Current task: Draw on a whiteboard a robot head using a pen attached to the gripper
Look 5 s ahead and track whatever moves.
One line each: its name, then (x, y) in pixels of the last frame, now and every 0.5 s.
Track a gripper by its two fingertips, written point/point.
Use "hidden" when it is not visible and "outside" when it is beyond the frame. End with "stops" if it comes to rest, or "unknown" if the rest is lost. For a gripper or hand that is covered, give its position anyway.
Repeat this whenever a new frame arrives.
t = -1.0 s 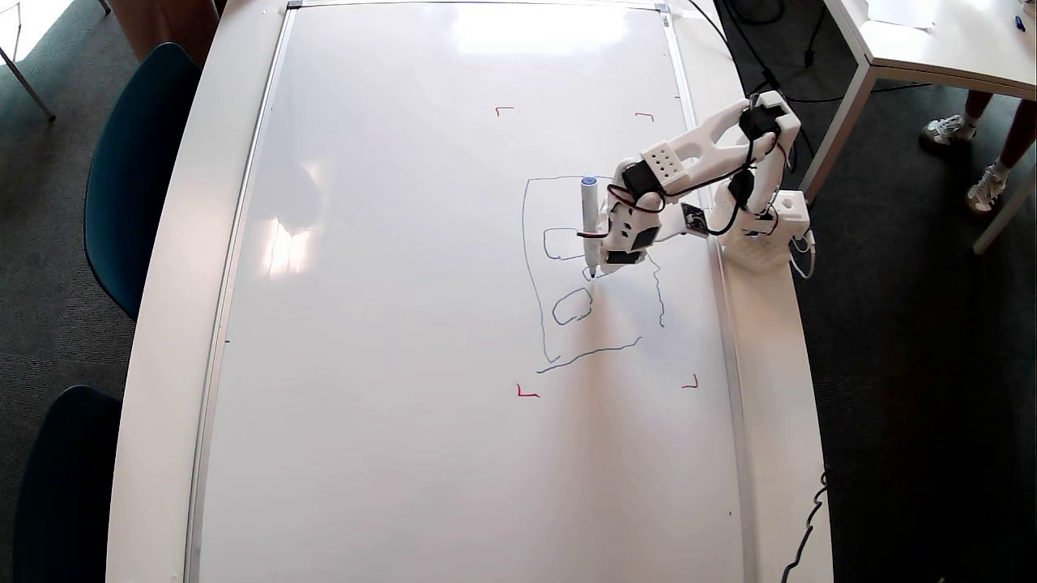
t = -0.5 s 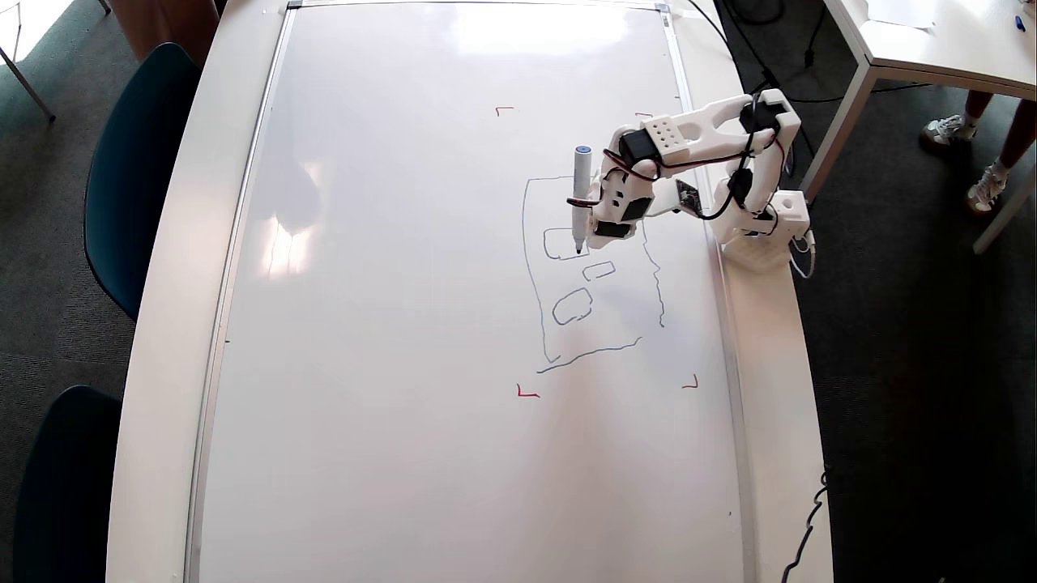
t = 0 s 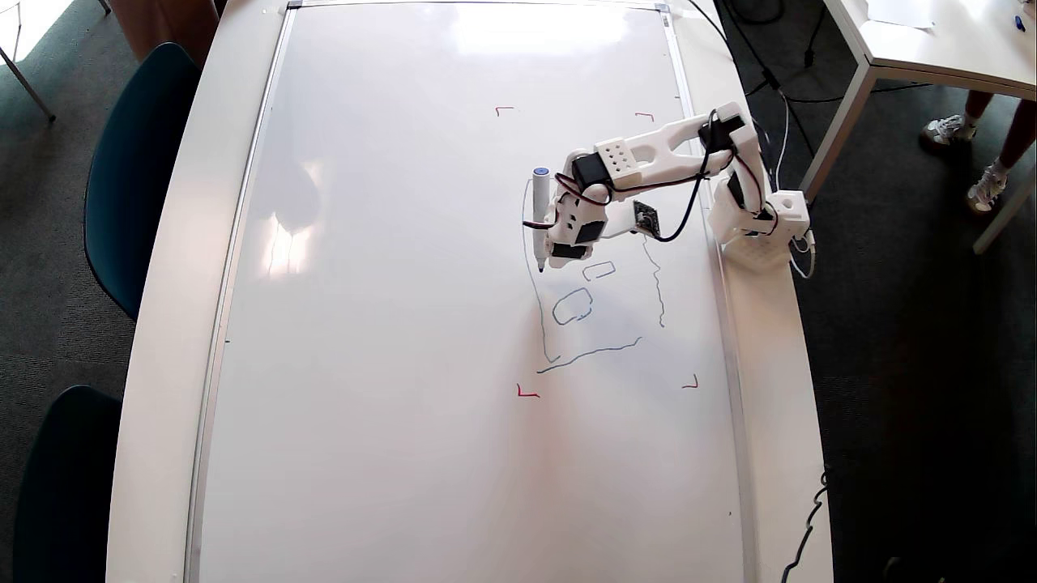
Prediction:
white marker pen with blue end: (540, 217) (530, 226) (512, 229) (505, 234) (497, 238) (498, 225) (507, 225) (504, 219) (536, 177) (578, 147) (656, 87)
white robot gripper: (548, 266)/(556, 266) (538, 273)/(546, 272) (518, 279)/(525, 278) (508, 284)/(515, 282) (497, 288)/(506, 287) (496, 277)/(504, 275) (509, 275)/(518, 274) (504, 268)/(512, 267) (523, 227)/(531, 228) (541, 178)/(546, 183) (625, 87)/(627, 94)

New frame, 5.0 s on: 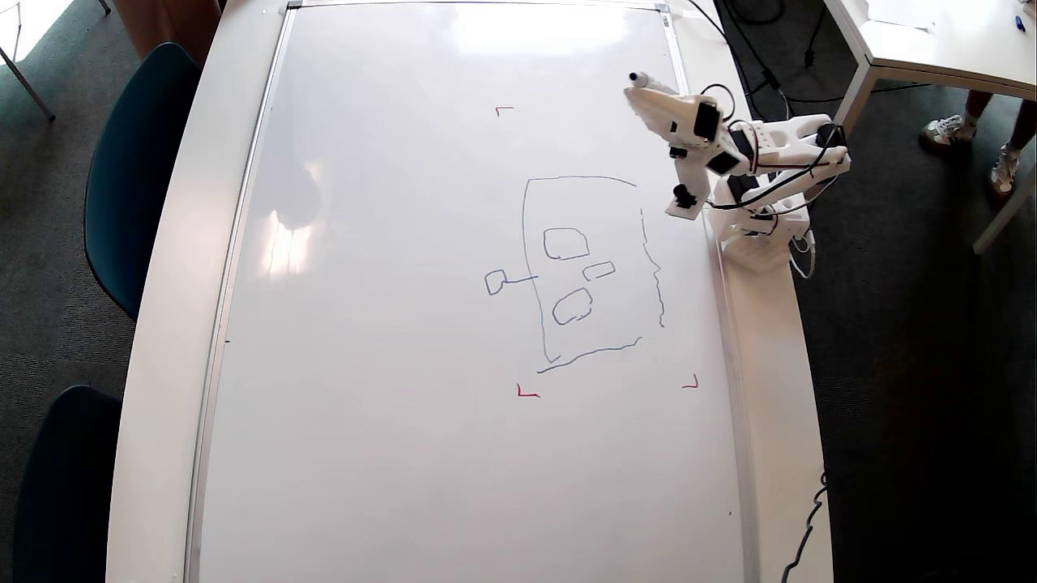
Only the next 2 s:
white marker pen with blue end: (656, 87) (707, 81) (758, 75) (788, 71) (786, 70)
white robot gripper: (625, 87)/(627, 94) (706, 76)/(708, 82) (788, 64)/(789, 70) (835, 56)/(838, 63) (834, 55)/(838, 62)

